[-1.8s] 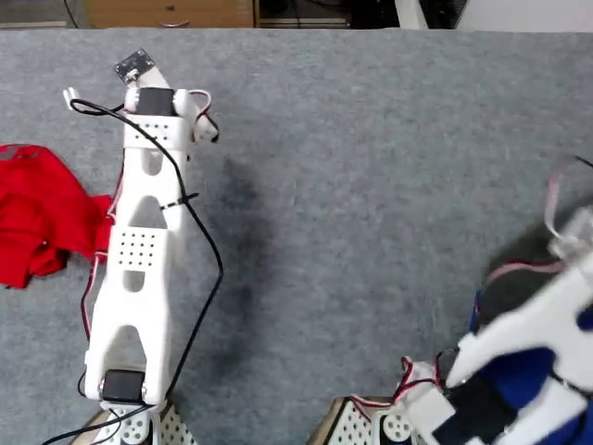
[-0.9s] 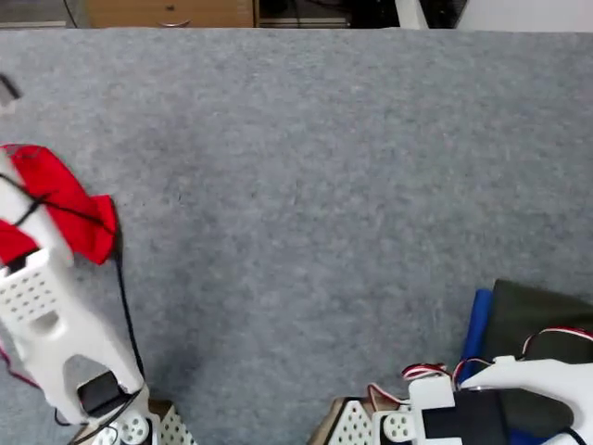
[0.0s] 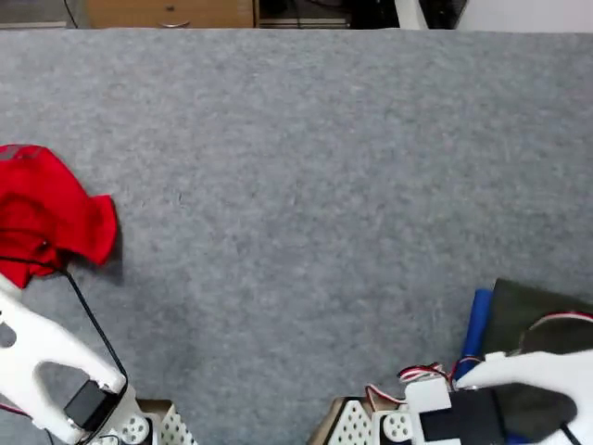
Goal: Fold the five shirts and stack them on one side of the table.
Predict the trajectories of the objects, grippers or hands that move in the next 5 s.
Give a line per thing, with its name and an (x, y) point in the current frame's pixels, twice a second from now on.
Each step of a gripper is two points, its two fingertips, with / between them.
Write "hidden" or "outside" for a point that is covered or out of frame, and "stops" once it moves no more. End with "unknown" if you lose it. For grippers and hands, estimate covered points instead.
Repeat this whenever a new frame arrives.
red shirt: (44, 215) (50, 201) (56, 187) (137, 199) (241, 246) (221, 245) (221, 245) (221, 245) (221, 245) (220, 243) (215, 237)
left gripper: outside outside outside (190, 148)/(181, 153) (252, 178)/(236, 199) (70, 237)/(53, 258) (43, 291)/(23, 316) (40, 290)/(21, 317) (25, 288)/(8, 316) (10, 289)/(2, 320) (13, 288)/(2, 320)
right gripper: outside outside (567, 260)/(582, 265) (528, 227)/(547, 232) (482, 213)/(505, 211) (365, 250)/(380, 229) (331, 318)/(335, 286) (310, 354)/(315, 322) (308, 358)/(306, 332) (310, 345)/(309, 336) (315, 310)/(314, 300)

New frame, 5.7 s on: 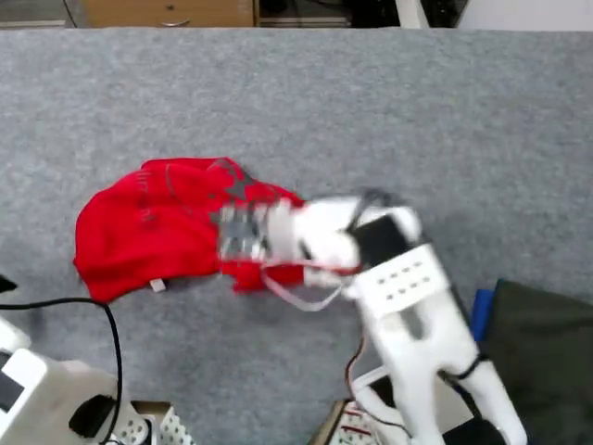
red shirt: (209, 228) (217, 220) (224, 211) (228, 206) (228, 206) (224, 200) (219, 193) (219, 193) (228, 176) (232, 140) (236, 159)
left gripper: (17, 286)/(2, 320) (74, 301)/(49, 309) (132, 317)/(97, 298) (168, 321)/(125, 290) (170, 309)/(125, 285) (159, 292)/(128, 278) (142, 275)/(130, 272) (132, 271)/(124, 267) (107, 202)/(100, 202) (39, 148)/(34, 150) outside
right gripper: (322, 260)/(322, 250) (330, 215)/(332, 208) (338, 170)/(342, 165) (342, 144)/(348, 140) (341, 146)/(347, 141) (341, 146)/(347, 142) (341, 146)/(347, 142) (341, 146)/(347, 142) (337, 97)/(343, 93) outside outside

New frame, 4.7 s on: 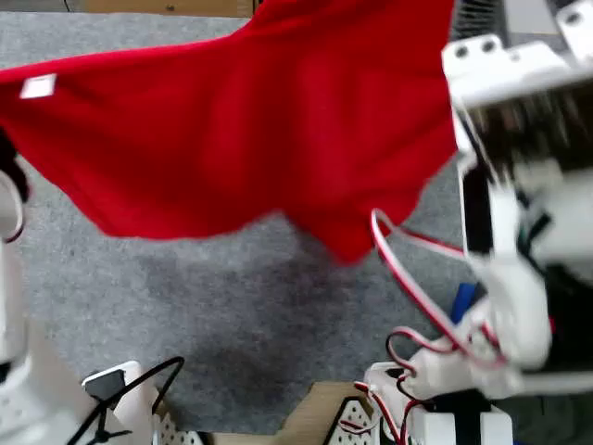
red shirt: (243, 125) (232, 182) (215, 167) (202, 156) (208, 185) (213, 211) (215, 219) (213, 225) stops
left gripper: (4, 132)/(0, 135) outside outside (43, 61)/(35, 65) (75, 129)/(68, 130) (91, 215)/(83, 215) (96, 260)/(89, 260) (91, 273)/(83, 273) (78, 259)/(60, 265) (66, 246)/(37, 258) (68, 242)/(34, 255)
right gripper: outside outside outside (302, 7)/(309, 4) (318, 76)/(324, 70) (317, 141)/(322, 135) (332, 252)/(335, 247) (326, 302)/(330, 295) (325, 290)/(335, 272) (325, 278)/(339, 248) (308, 301)/(315, 264)

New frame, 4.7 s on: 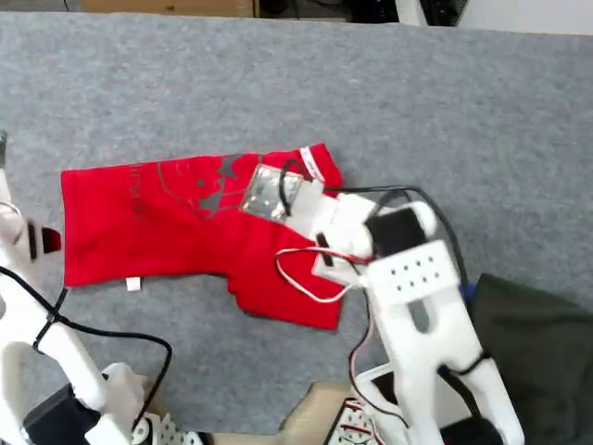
red shirt: (211, 228) (211, 228) (211, 228) (211, 228) (210, 226) (204, 217) (196, 210) stops
left gripper: (61, 241)/(28, 255) (72, 243)/(39, 255) (69, 247)/(37, 261) (69, 247)/(37, 261) (69, 247)/(37, 261) (69, 247)/(37, 261) (69, 247)/(37, 261) (72, 248)/(39, 261) (81, 240)/(43, 253) (95, 207)/(52, 224) (101, 216)/(57, 225)
right gripper: (324, 273)/(341, 239) (296, 320)/(298, 280) (283, 323)/(283, 283) (280, 308)/(280, 281) (281, 286)/(281, 277) (277, 233)/(277, 224) (264, 187)/(264, 175) (262, 186)/(260, 161) (293, 163)/(295, 134) (316, 169)/(319, 141) (320, 172)/(322, 144)

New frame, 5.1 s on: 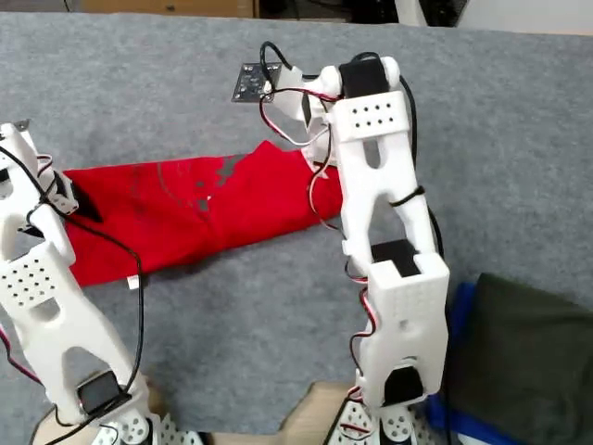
red shirt: (196, 210) (196, 210) (196, 210) (206, 203) (239, 200) (265, 196) (272, 195) stops
left gripper: (102, 221)/(57, 227) (115, 221)/(67, 228) (109, 221)/(96, 222) (122, 190)/(113, 193) (232, 178)/(223, 179) (311, 172)/(302, 172) (334, 169)/(317, 172) (285, 163)/(256, 169) (177, 175)/(152, 177) (120, 198)/(100, 198) (120, 198)/(100, 198)
right gripper: (320, 172)/(322, 144) (322, 172)/(326, 144) (389, 162)/(404, 144) (447, 144)/(467, 137) (437, 155)/(459, 153) (432, 162)/(454, 162) (432, 162)/(454, 162) (416, 156)/(438, 153) (352, 159)/(371, 149) (248, 190)/(267, 174) (273, 211)/(287, 197)

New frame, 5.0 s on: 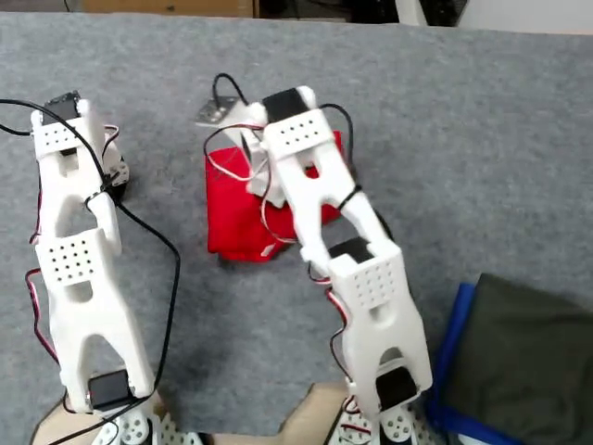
red shirt: (272, 195) (274, 196) (276, 198) (277, 199) (277, 199) (277, 199) (277, 199) (277, 199) (277, 196) (280, 193) (341, 188)
left gripper: (120, 198)/(100, 198) (120, 198)/(100, 198) (120, 198)/(100, 198) (121, 198)/(100, 198) (121, 197)/(101, 197) (139, 184)/(118, 185) (144, 178)/(122, 179) (134, 179)/(112, 181) (132, 178)/(109, 180) (132, 178)/(109, 180) (128, 182)/(106, 184)
right gripper: (273, 211)/(287, 197) (280, 205)/(294, 191) (287, 199)/(300, 186) (305, 197)/(319, 182) (363, 206)/(385, 185) (356, 242)/(382, 221) (327, 238)/(360, 225) (288, 199)/(323, 198) (295, 195)/(316, 193) (313, 184)/(322, 184) (378, 172)/(387, 172)

